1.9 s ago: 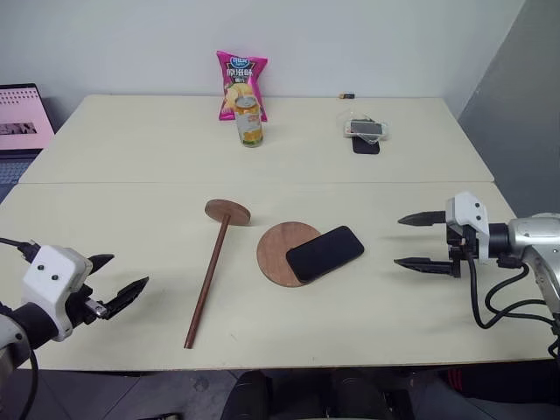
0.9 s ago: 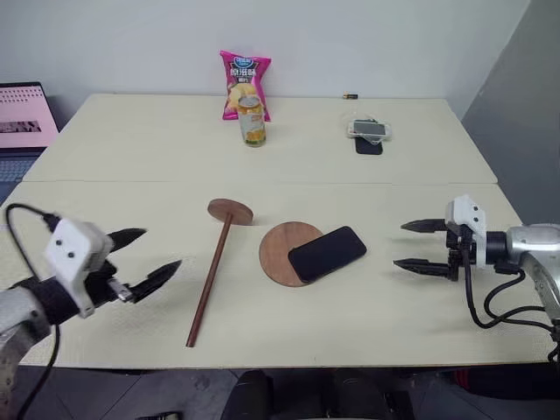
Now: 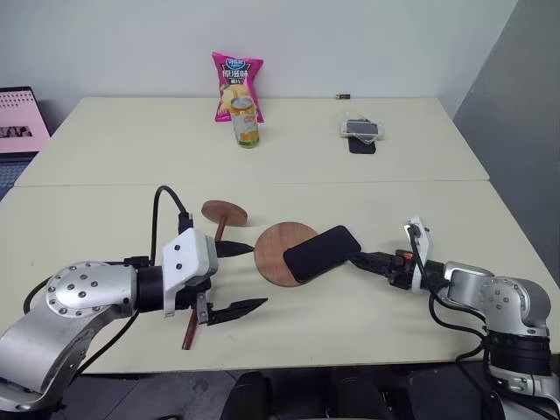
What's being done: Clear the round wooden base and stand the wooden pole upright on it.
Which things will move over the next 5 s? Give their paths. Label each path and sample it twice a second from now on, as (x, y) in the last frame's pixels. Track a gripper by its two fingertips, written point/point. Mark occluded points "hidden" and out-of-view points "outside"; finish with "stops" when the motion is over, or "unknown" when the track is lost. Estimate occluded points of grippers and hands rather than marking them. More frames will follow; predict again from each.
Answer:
black smartphone: (322, 254) (318, 254) (310, 253) (319, 243) (353, 218) (387, 193) (399, 195) (397, 199) stops
left gripper: (255, 249)/(269, 298) (253, 249)/(267, 297) (256, 249)/(269, 297) (259, 242)/(273, 291) (264, 227)/(281, 274) (270, 211)/(288, 257) (283, 201)/(304, 244) (274, 195)/(297, 235) (176, 207)/(213, 234) (158, 221)/(197, 235) (188, 219)/(221, 228)
right gripper: (353, 255)/(347, 256) (340, 250)/(335, 247) (339, 245)/(336, 241) (353, 235)/(350, 232) (386, 213)/(384, 209) (420, 191)/(417, 186) (433, 192)/(430, 188) (443, 195)/(441, 188) (390, 202)/(382, 227) (350, 221)/(352, 267) (333, 244)/(338, 296)

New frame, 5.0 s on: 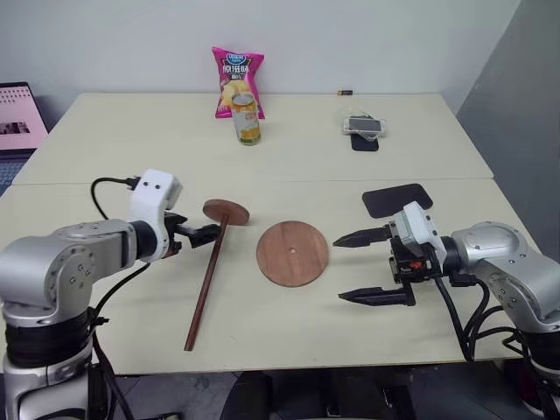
wooden pole with round disc: (212, 261) (212, 261) (210, 261) (231, 208) (259, 145) (281, 141) (298, 150) (301, 158) (301, 163) stops
left gripper: (188, 219)/(221, 228) (217, 235)/(243, 245) (218, 238)/(231, 243) (238, 198)/(249, 202) (268, 145)/(277, 150) (293, 142)/(299, 147) (312, 150)/(318, 156) (314, 157)/(320, 162) stops
right gripper: (333, 244)/(338, 296) (335, 238)/(337, 288) (336, 239)/(338, 289) (344, 235)/(346, 283) (347, 220)/(338, 265) (344, 225)/(332, 269) (342, 235)/(330, 280) (343, 238)/(330, 281) (342, 240)/(329, 282) stops

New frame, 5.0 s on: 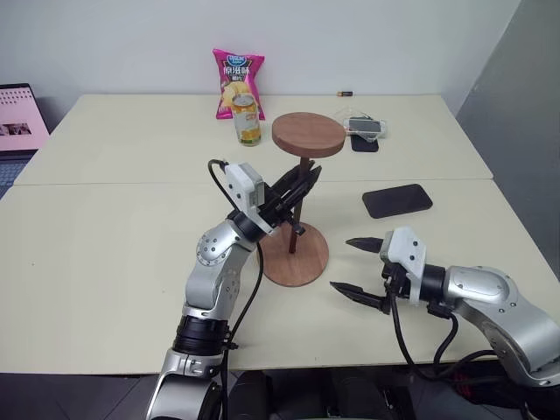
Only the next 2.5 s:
wooden pole with round disc: (304, 163) (303, 164) (295, 171) (293, 177) (285, 181) (284, 182)
left gripper: (315, 161)/(321, 166) (312, 161)/(319, 166) (305, 170)/(313, 174) (300, 176)/(311, 179) (295, 185)/(306, 193) (286, 196)/(311, 216)

